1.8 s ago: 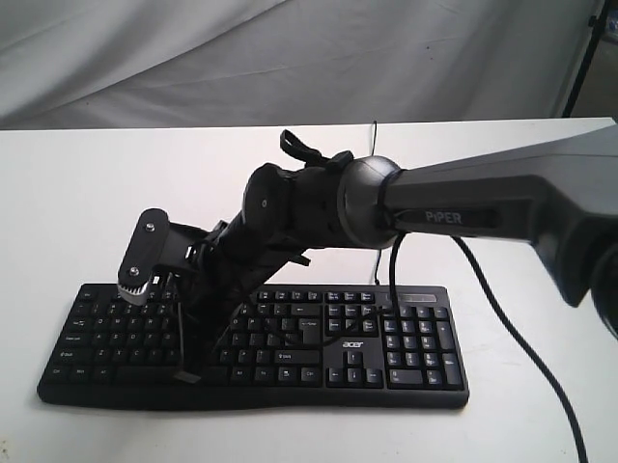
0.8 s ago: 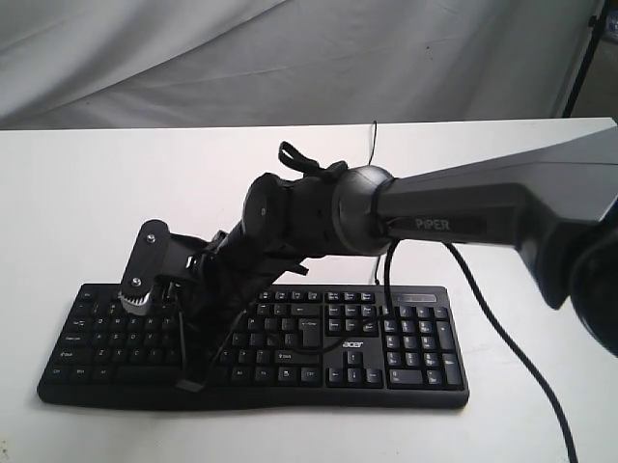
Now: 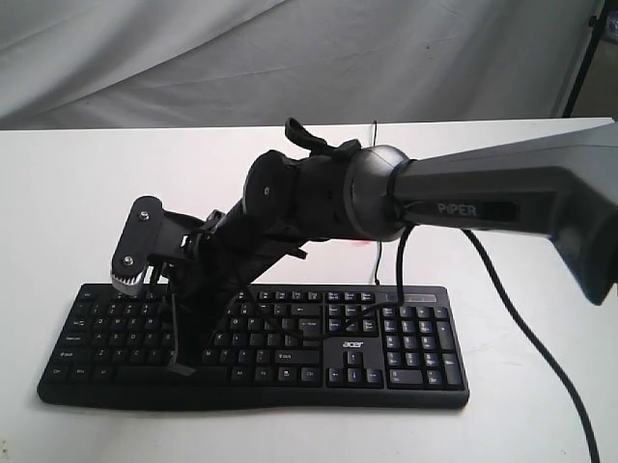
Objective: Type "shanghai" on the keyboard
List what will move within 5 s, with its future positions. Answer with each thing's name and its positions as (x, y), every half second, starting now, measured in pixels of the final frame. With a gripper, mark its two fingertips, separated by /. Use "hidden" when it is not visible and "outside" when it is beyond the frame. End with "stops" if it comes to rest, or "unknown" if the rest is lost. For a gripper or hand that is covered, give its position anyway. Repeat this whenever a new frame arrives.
black robot gripper: (170, 323)/(174, 323) (130, 322)/(134, 322) (84, 327)/(88, 327) (88, 329)/(92, 329) (89, 329)/(93, 329) (91, 334)/(95, 334) (93, 337)/(96, 337) (97, 339)/(101, 339) (96, 336)/(100, 336) (93, 331)/(97, 331) (110, 303)/(114, 303)

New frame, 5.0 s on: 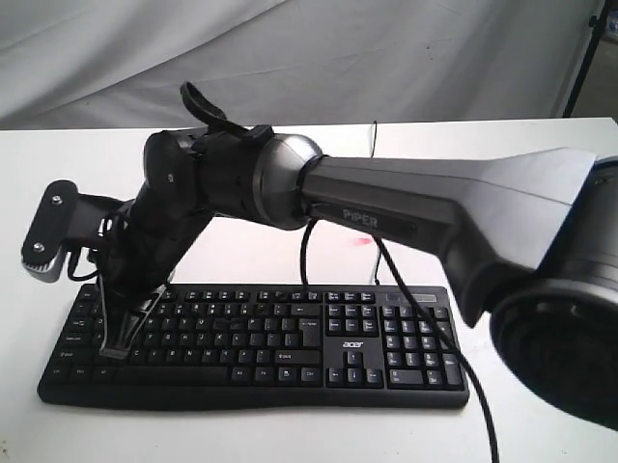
black robot gripper: (110, 303)/(114, 303) (168, 291)/(172, 291) (197, 305)/(200, 305) (202, 314)/(205, 314) (203, 316)/(206, 316) (205, 316)/(209, 316) (206, 316)/(210, 316) (208, 318)/(211, 318) (209, 320)/(212, 320) stops

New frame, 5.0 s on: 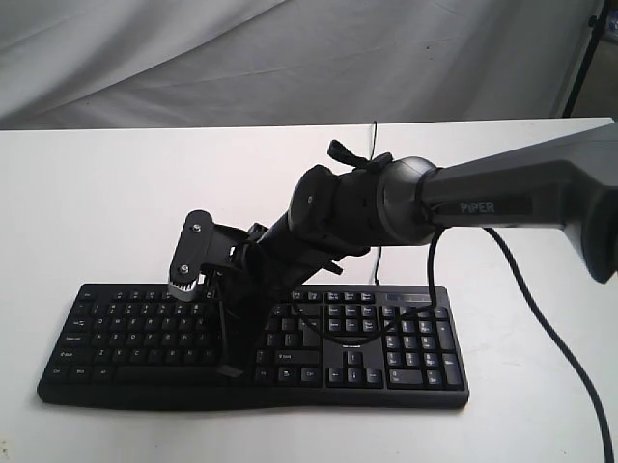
black robot gripper: (210, 324)/(213, 324) (192, 292)/(196, 295) (185, 253)/(189, 258) (182, 147)/(187, 153) outside outside outside outside outside outside outside

